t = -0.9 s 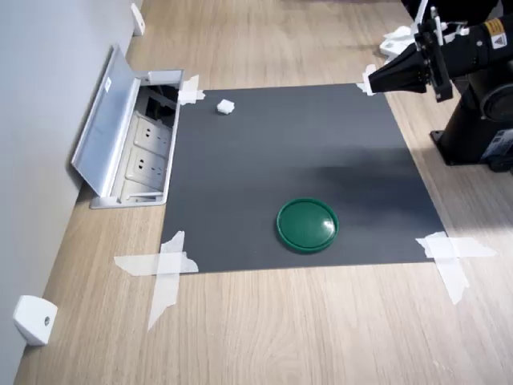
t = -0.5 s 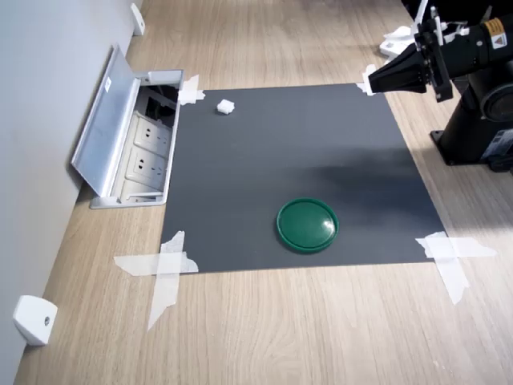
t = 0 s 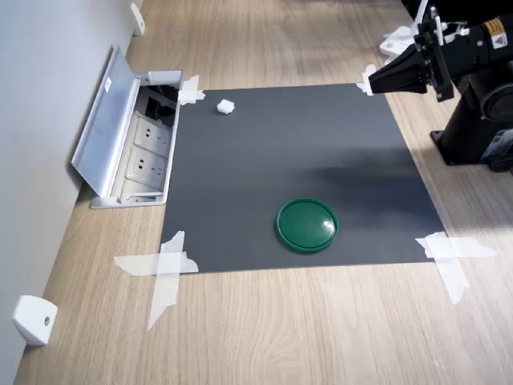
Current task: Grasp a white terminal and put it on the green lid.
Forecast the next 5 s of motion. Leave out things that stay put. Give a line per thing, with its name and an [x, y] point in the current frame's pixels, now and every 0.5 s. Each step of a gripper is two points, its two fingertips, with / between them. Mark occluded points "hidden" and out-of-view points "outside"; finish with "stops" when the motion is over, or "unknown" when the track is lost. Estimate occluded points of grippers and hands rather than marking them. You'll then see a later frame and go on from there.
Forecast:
white terminal: [225, 107] [225, 107] [225, 107] [225, 107] [225, 107] [225, 107] [225, 107] [225, 107] [226, 107] [229, 100] [244, 100]
gripper: [373, 87]/[373, 87] [370, 69]/[370, 69] [316, 54]/[316, 54] [266, 47]/[266, 47] [258, 54]/[250, 48] [250, 70]/[220, 52] [238, 97]/[208, 82] [240, 113]/[212, 99] [240, 118]/[215, 106] [239, 113]/[226, 106] [245, 99]/[226, 89]

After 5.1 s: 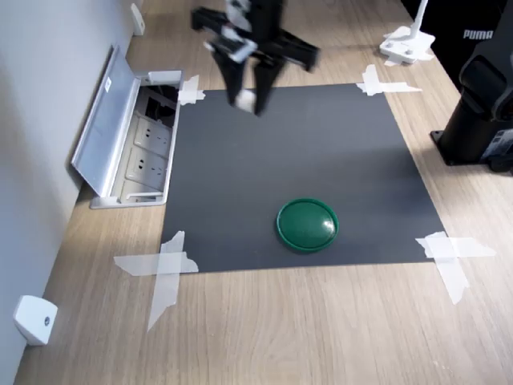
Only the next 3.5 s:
white terminal: [247, 100] [317, 184] [309, 205] [310, 208] [310, 211] stops
gripper: [258, 111]/[237, 101] [327, 187]/[303, 180] [319, 210]/[298, 203] [322, 220]/[300, 215] [332, 217]/[290, 206] [281, 58]/[275, 51] outside [385, 34]/[385, 34]

